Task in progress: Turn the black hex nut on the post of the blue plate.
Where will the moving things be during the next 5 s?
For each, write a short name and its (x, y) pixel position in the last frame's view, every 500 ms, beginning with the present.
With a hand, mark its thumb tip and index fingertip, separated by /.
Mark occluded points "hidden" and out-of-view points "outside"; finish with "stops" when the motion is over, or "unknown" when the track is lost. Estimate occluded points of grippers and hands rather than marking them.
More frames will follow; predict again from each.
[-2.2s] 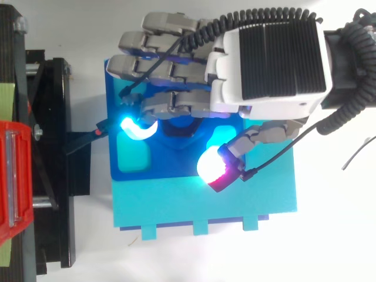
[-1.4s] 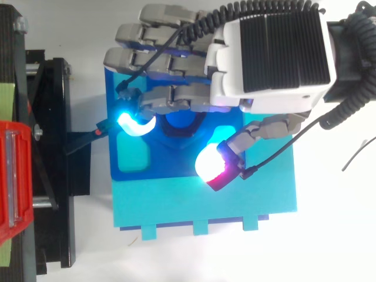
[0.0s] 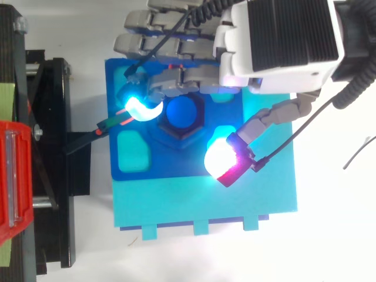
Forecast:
five-fingered robot hand: (219, 159)/(144, 111) (222, 151)/(147, 100) (225, 146)/(149, 96) (229, 143)/(153, 92) (237, 141)/(157, 89) (247, 137)/(166, 84) (255, 135)/(177, 82) (262, 133)/(187, 81) (268, 131)/(196, 79) (275, 132)/(201, 78) (277, 131)/(199, 82)

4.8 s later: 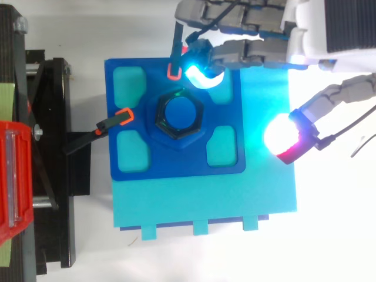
five-fingered robot hand: (280, 135)/(204, 79) (272, 126)/(190, 86) (248, 127)/(167, 96) (225, 134)/(148, 105) (218, 136)/(141, 108) (221, 138)/(144, 110) (224, 136)/(146, 109) (227, 132)/(148, 102) (230, 128)/(152, 97) (231, 122)/(154, 92) (243, 119)/(160, 88)

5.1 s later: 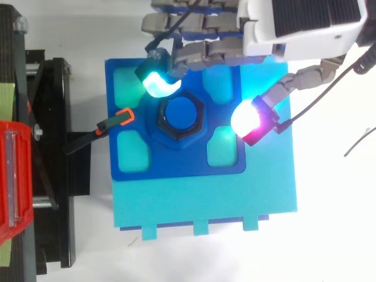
five-fingered robot hand: (245, 119)/(162, 88) (252, 117)/(170, 85) (259, 116)/(179, 82) (266, 112)/(190, 76) (270, 118)/(195, 81) (274, 128)/(199, 90) (275, 143)/(201, 100) (277, 153)/(203, 106) (285, 155)/(211, 107) (283, 155)/(204, 104) (255, 157)/(172, 107)

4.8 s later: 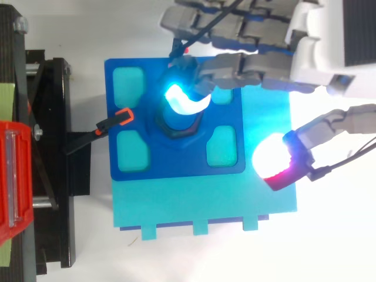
five-fingered robot hand: (271, 156)/(187, 103) (231, 157)/(150, 113) (213, 152)/(133, 115) (213, 144)/(138, 106) (218, 140)/(144, 102) (221, 134)/(147, 96) (224, 128)/(152, 88) (230, 124)/(157, 85) (239, 124)/(163, 84) (247, 126)/(172, 84) (255, 127)/(180, 85)

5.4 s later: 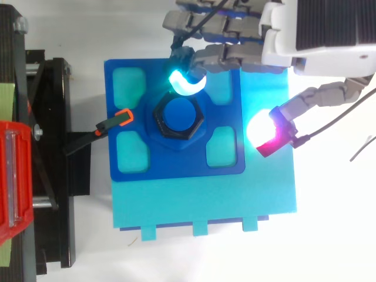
five-fingered robot hand: (261, 129)/(187, 85) (268, 137)/(193, 89) (273, 149)/(200, 97) (276, 161)/(203, 102) (277, 171)/(205, 105) (296, 170)/(223, 118) (283, 172)/(204, 112) (255, 171)/(173, 122) (224, 169)/(142, 136) (215, 167)/(137, 136) (214, 164)/(139, 133)

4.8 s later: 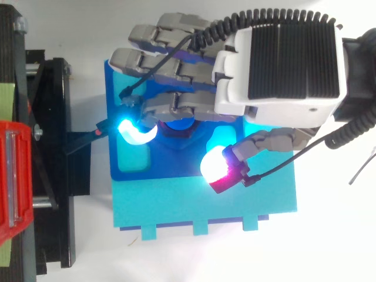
five-fingered robot hand: (214, 165)/(137, 134) (214, 163)/(140, 132) (213, 156)/(142, 121) (217, 142)/(145, 108) (221, 131)/(149, 96) (227, 129)/(154, 91) (237, 133)/(159, 88) (245, 134)/(167, 84) (257, 133)/(182, 81) (269, 133)/(193, 80) (270, 130)/(191, 68)

